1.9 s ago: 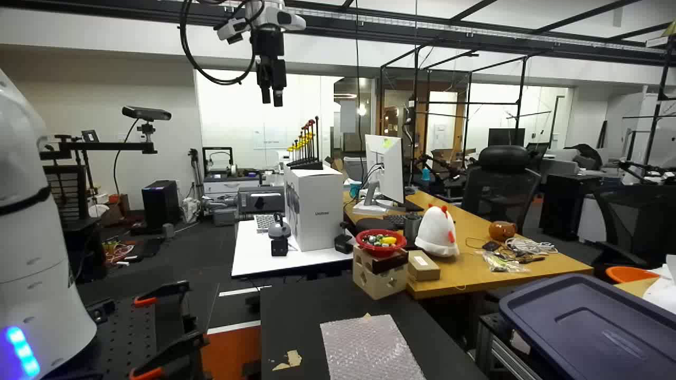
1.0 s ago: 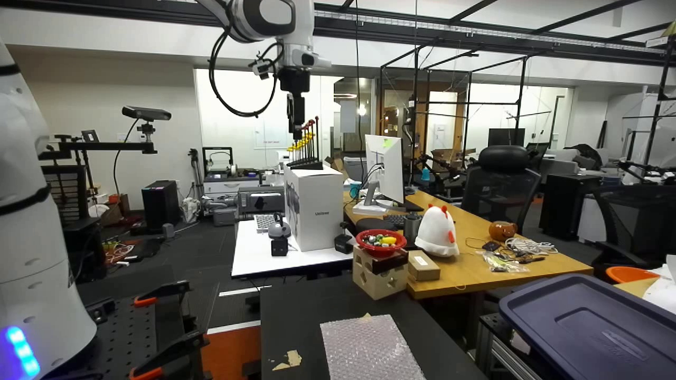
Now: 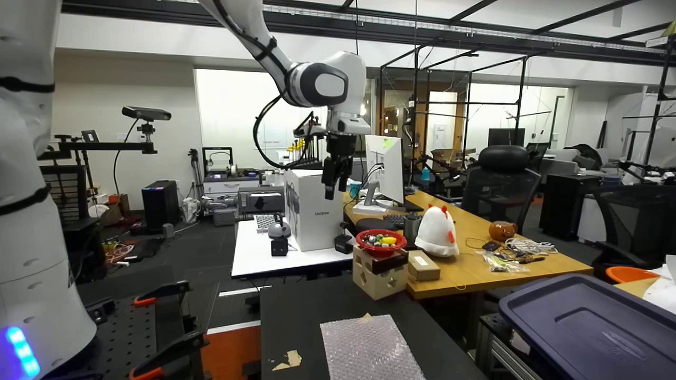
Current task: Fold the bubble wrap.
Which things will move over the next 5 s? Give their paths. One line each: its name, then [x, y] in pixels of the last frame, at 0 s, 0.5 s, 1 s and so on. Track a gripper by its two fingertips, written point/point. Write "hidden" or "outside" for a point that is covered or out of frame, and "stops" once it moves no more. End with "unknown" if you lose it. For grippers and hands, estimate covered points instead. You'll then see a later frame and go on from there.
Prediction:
gripper: [331, 199]/[342, 191] [356, 221]/[370, 212] [352, 234]/[371, 227] [337, 257]/[361, 254] [328, 279]/[355, 281] [322, 292]/[350, 296] [324, 297]/[352, 301] [331, 318]/[359, 322] [347, 318]/[369, 319] [364, 308]/[387, 305] [369, 315]/[398, 312]

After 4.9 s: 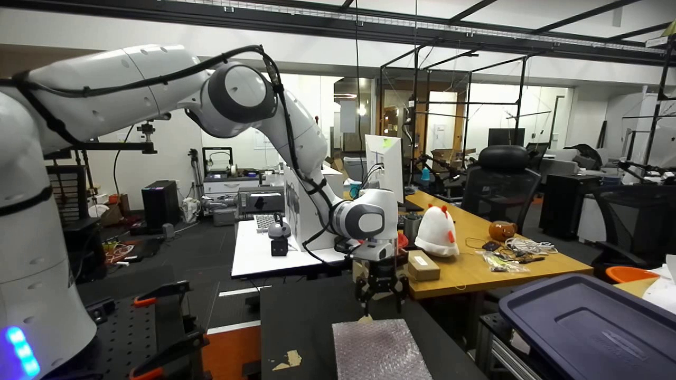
pink bubble wrap sheet: [380, 357] [380, 357] [380, 357] [380, 356] [388, 344] [393, 326] [384, 302] [384, 302] [384, 302] [385, 302] [397, 307]
gripper: [369, 314]/[398, 311] [367, 315]/[396, 313] [354, 324]/[383, 326] [357, 327]/[382, 328] [371, 313]/[379, 313] [375, 256]/[377, 256] [364, 207]/[365, 207] [356, 204]/[357, 204] [358, 215]/[360, 214] [356, 223]/[357, 223] [373, 226]/[374, 226]

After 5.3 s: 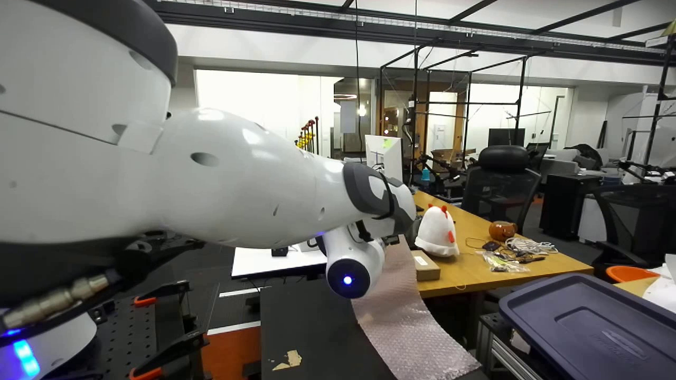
gripper: [373, 239]/[378, 238] [359, 244]/[382, 239] [348, 236]/[377, 231] [330, 232]/[357, 230] [315, 232]/[342, 230] [297, 236]/[324, 227] [281, 263]/[308, 250] [265, 290]/[290, 273] [266, 309]/[284, 290] [299, 301]/[304, 286] [329, 267]/[325, 257]

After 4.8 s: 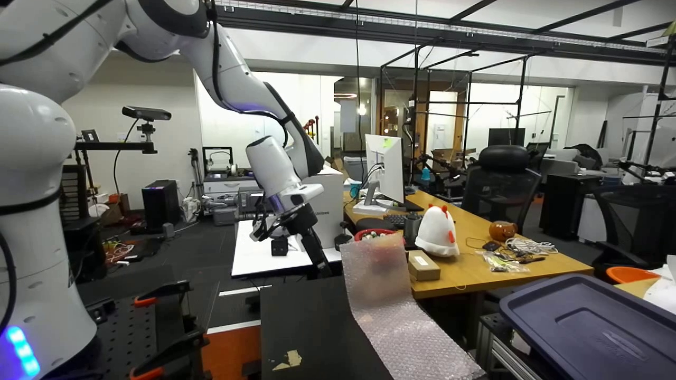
gripper: [325, 276]/[323, 266] [312, 269]/[310, 254] [276, 281]/[280, 262] [255, 288]/[259, 269] [253, 290]/[261, 271] [273, 288]/[289, 268] [292, 276]/[315, 257] [285, 275]/[315, 260] [287, 271]/[319, 263] [305, 260]/[337, 258] [320, 238]/[350, 233]

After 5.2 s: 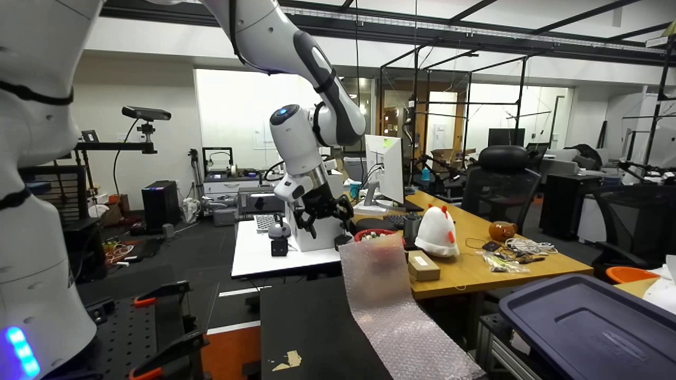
gripper: [314, 237]/[344, 230] [309, 237]/[340, 231] [303, 237]/[331, 233] [328, 235]/[355, 229] [339, 248]/[367, 244] [330, 248]/[358, 243] [322, 245]/[347, 235] [340, 241]/[365, 230] [338, 239]/[363, 233] [344, 224]/[367, 225] [350, 229]/[370, 233]

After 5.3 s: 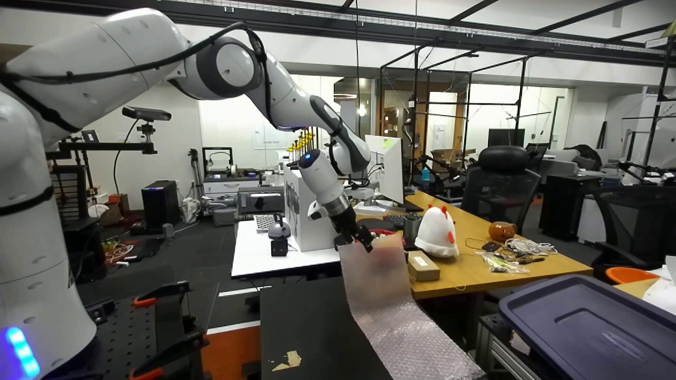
pink bubble wrap sheet: [398, 313] [398, 314] [399, 315] [400, 309] [399, 310] [396, 319] [392, 328] [393, 336] [395, 340] stops
gripper: [350, 243]/[368, 250] [351, 251]/[367, 260] [356, 255]/[363, 259] [368, 242]/[369, 243] [380, 237]/[380, 238] [370, 252]/[370, 253] [368, 275]/[368, 276] [367, 302]/[367, 303] [371, 334]/[371, 336] [384, 346]/[381, 362] [373, 328]/[370, 353]

